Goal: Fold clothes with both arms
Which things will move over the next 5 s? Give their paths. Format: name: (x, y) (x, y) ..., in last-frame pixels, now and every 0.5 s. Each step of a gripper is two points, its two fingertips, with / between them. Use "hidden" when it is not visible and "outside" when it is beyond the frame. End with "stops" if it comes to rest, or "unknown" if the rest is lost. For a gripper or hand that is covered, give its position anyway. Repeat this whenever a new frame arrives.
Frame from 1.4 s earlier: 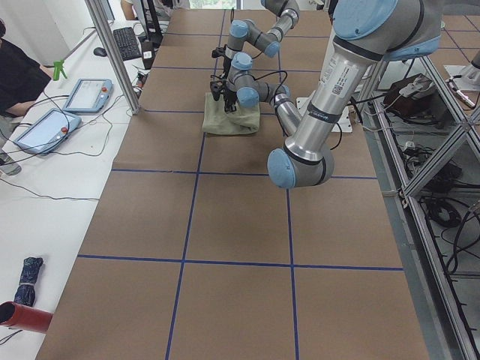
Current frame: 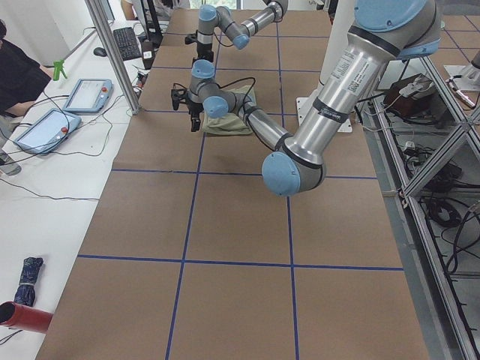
robot's left gripper: (193, 132)/(192, 116) (185, 157)/(189, 140) (168, 199)/(181, 182) (180, 226)/(195, 205) (191, 264)/(202, 240) (203, 269)/(212, 244) (210, 264)/(217, 238) stops
robot's right gripper: (198, 77)/(208, 72) (205, 54)/(210, 47) (217, 26)/(218, 19) (232, 8)/(230, 2) (236, 6)/(234, 0) (236, 6)/(236, 0) (235, 6)/(236, 0) (238, 10)/(238, 4) stops

